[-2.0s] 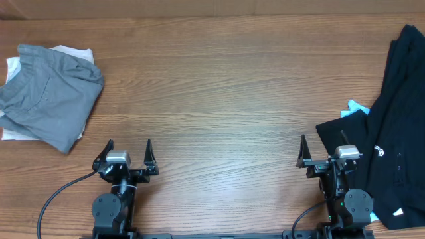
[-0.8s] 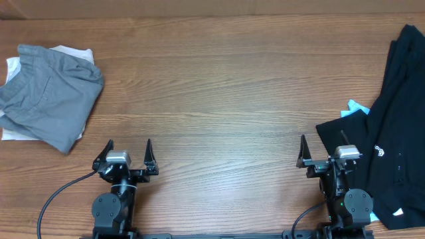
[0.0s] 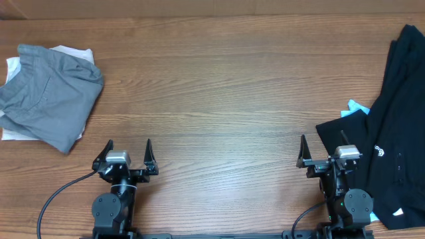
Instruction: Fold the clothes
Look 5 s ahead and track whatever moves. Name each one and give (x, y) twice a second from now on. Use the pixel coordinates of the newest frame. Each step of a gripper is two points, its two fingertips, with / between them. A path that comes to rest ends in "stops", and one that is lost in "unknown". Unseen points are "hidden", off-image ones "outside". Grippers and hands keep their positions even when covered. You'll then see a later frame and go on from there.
black polo shirt: (396, 150) (396, 150) (396, 150) (396, 150) (396, 150) (396, 148) (362, 128) (320, 103) (307, 103) (302, 104) (302, 104)
robot's left gripper: (113, 141)/(149, 140) (115, 145)/(150, 144) (113, 142)/(149, 140) (118, 139)/(153, 137) (119, 140)/(153, 138) (119, 139)/(153, 138) (119, 139)/(153, 138) (119, 139)/(153, 138) (119, 137)/(153, 132) (134, 120)/(164, 113) (193, 115)/(219, 112)
robot's right gripper: (303, 136)/(340, 133) (308, 135)/(343, 136) (309, 121)/(344, 125) (302, 112)/(334, 117) (320, 127)/(331, 131) (328, 129)/(329, 129) (298, 78)/(298, 78) (223, 72)/(223, 72) (202, 69)/(229, 61) (291, 66)/(325, 73) (299, 83)/(333, 91)

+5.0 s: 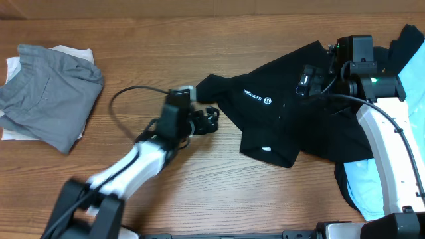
black polo shirt: (302, 104) (302, 104) (302, 104) (218, 83) (214, 82) (212, 82) (212, 82) (212, 83) (201, 96) stops
robot's left gripper: (193, 115)/(219, 112) (216, 103)/(234, 98) (221, 111)/(221, 111) (128, 39)/(142, 32) (156, 100)/(185, 88) (194, 147)/(219, 134) (197, 136)/(206, 129) (198, 135)/(198, 135) (149, 148)/(149, 148) (145, 149)/(145, 149) (145, 149)/(145, 149)
robot's right gripper: (299, 83)/(333, 91) (299, 86)/(333, 95) (299, 87)/(333, 95) (299, 88)/(333, 97) (300, 89)/(333, 98) (299, 90)/(333, 98) (299, 90)/(333, 98) (300, 91)/(333, 100) (300, 104)/(332, 115) (291, 118)/(312, 129) (295, 114)/(302, 118)

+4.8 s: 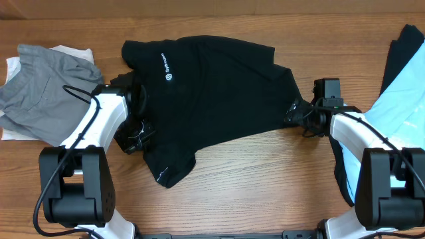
black polo shirt: (199, 97) (205, 103) (210, 110) (211, 115) (211, 115) (214, 114) (216, 112) stops
robot's right gripper: (289, 112)/(310, 123) (302, 125)/(303, 125) (333, 135)/(333, 135) (326, 123)/(337, 132) (292, 94)/(306, 99) (286, 79)/(297, 82) (301, 68)/(301, 68) (300, 43)/(326, 52) (320, 94)/(349, 109) (308, 139)/(331, 159) (306, 149)/(322, 169)

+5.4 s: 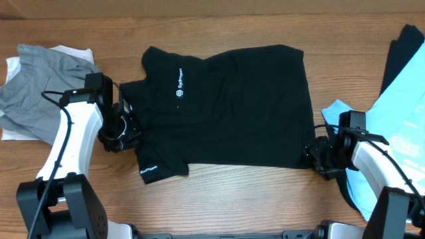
black polo shirt: (219, 111) (218, 109) (216, 107) (215, 105) (213, 106) (212, 106) (210, 107) (207, 104) stops
robot's left gripper: (140, 144)/(142, 143) (140, 145)/(142, 144) (149, 162)/(149, 162) (149, 146)/(149, 146) (153, 128)/(153, 128) (140, 132)/(140, 132) (118, 132)/(119, 132) (118, 132)/(118, 132) (128, 122)/(128, 122) (138, 113)/(139, 113) (130, 116)/(131, 115)
robot's right gripper: (303, 155)/(315, 170) (307, 166)/(307, 166) (319, 148)/(319, 148) (331, 115)/(331, 115) (327, 113)/(327, 113) (326, 139)/(326, 139) (317, 148)/(317, 148) (318, 127)/(318, 127) (315, 122)/(315, 122) (315, 112)/(315, 112) (312, 116)/(312, 116)

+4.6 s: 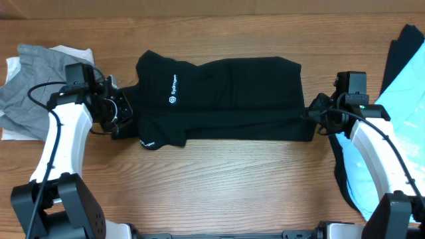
robot's left gripper: (139, 114)/(139, 114) (130, 116)/(131, 115) (133, 120)/(134, 119) (136, 120)/(151, 106) (147, 129)/(166, 121) (161, 122)/(180, 119) (172, 132)/(191, 131) (178, 128)/(179, 128) (172, 93)/(176, 93) (173, 104)/(184, 103) (181, 106)/(193, 106)
robot's right gripper: (315, 112)/(315, 112) (311, 118)/(311, 118) (309, 114)/(310, 115) (300, 113)/(311, 120) (301, 129)/(313, 135) (303, 130)/(307, 132) stops

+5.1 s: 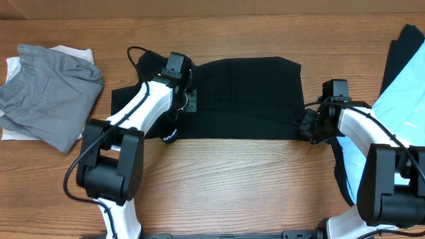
robot's left gripper: (185, 108)/(190, 108) (179, 86)/(191, 85) (162, 124)/(172, 123) (171, 132)/(182, 130) (174, 130)/(187, 128) (181, 127)/(182, 127) (195, 124)/(196, 124) (176, 123)/(185, 121) (155, 141)/(168, 139) (147, 130)/(165, 126) (130, 126)/(147, 118)

